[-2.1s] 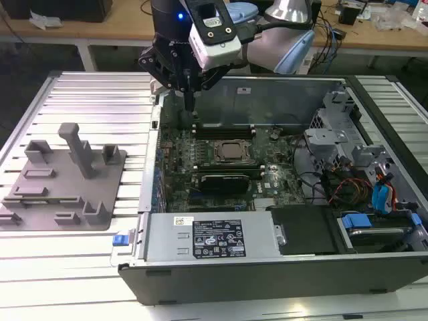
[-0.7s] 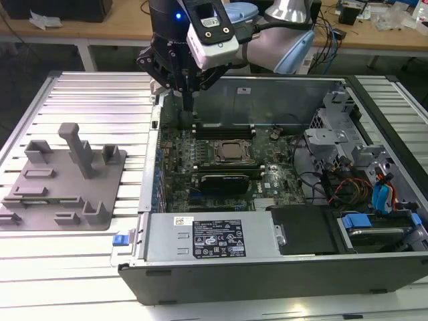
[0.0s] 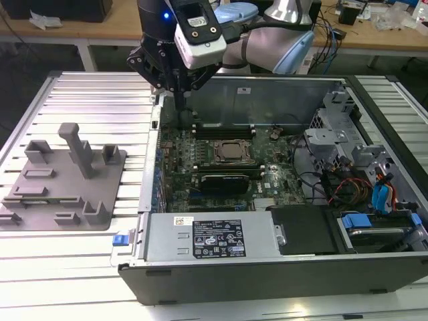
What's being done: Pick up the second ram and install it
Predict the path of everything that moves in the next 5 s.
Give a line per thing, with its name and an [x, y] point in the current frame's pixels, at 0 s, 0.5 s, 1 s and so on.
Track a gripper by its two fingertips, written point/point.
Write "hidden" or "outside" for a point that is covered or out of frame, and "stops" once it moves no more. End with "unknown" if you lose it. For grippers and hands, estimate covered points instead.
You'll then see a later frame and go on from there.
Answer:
gripper: [178, 120]/[178, 120] [173, 120]/[173, 120] [168, 120]/[168, 120] [164, 120]/[164, 120] [159, 120]/[159, 120] [154, 120]/[154, 120] [147, 120]/[147, 120] [134, 121]/[134, 121] [121, 121]/[121, 121] [107, 121]/[107, 121] [99, 121]/[99, 121]

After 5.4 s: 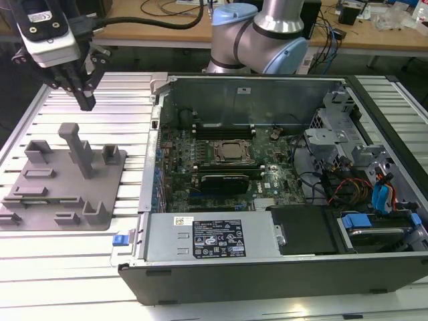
gripper: [92, 121]/[92, 121] [83, 121]/[83, 121] [69, 122]/[69, 122] [61, 122]/[61, 122] [50, 124]/[50, 124] [38, 125]/[38, 125] [30, 126]/[30, 126] [21, 126]/[21, 126] [8, 127]/[8, 127] [6, 132]/[6, 132] [7, 137]/[7, 137]

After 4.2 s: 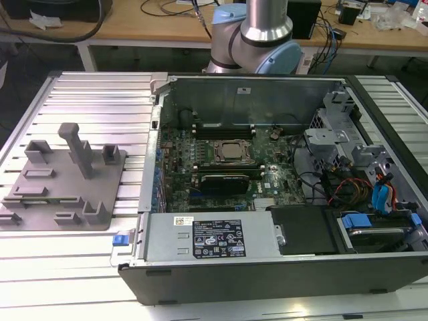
gripper: [5, 128]/[5, 128] [7, 136]/[7, 136] [6, 138]/[6, 138] [9, 148]/[9, 148] [12, 155]/[12, 155] [16, 163]/[16, 163] stops

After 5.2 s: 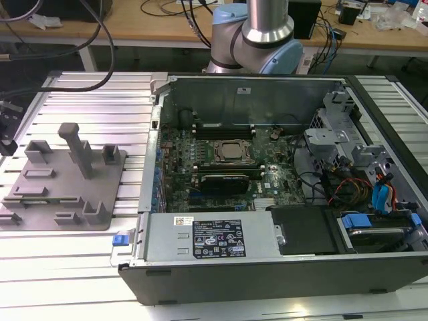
gripper: [15, 165]/[15, 165] [15, 165]/[15, 165] [14, 166]/[14, 166] [13, 168]/[13, 168] [13, 168]/[13, 168] [13, 169]/[13, 169] [13, 169]/[13, 169] [13, 170]/[13, 170] [14, 170]/[14, 170] [15, 171]/[15, 171] [17, 174]/[17, 174]

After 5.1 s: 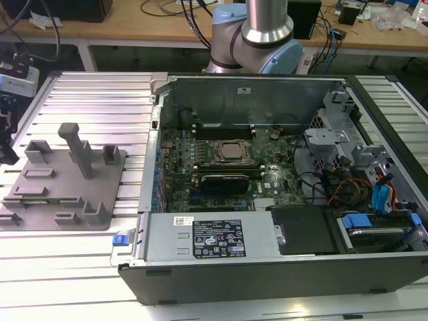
gripper: [17, 174]/[17, 174] [20, 178]/[20, 178] [23, 182]/[23, 182] [25, 184]/[25, 184] [26, 186]/[26, 186] [28, 189]/[28, 189] [31, 193]/[31, 193] [32, 197]/[32, 197] [32, 201]/[32, 201] stops

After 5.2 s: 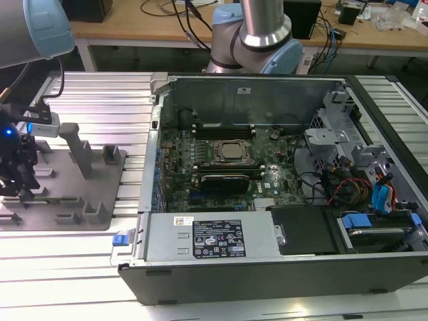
gripper: [36, 200]/[33, 206] [36, 200]/[33, 208] [37, 203]/[33, 211] [38, 203]/[35, 211] [39, 205]/[36, 213] [39, 205]/[36, 213] [37, 208]/[37, 209] stops

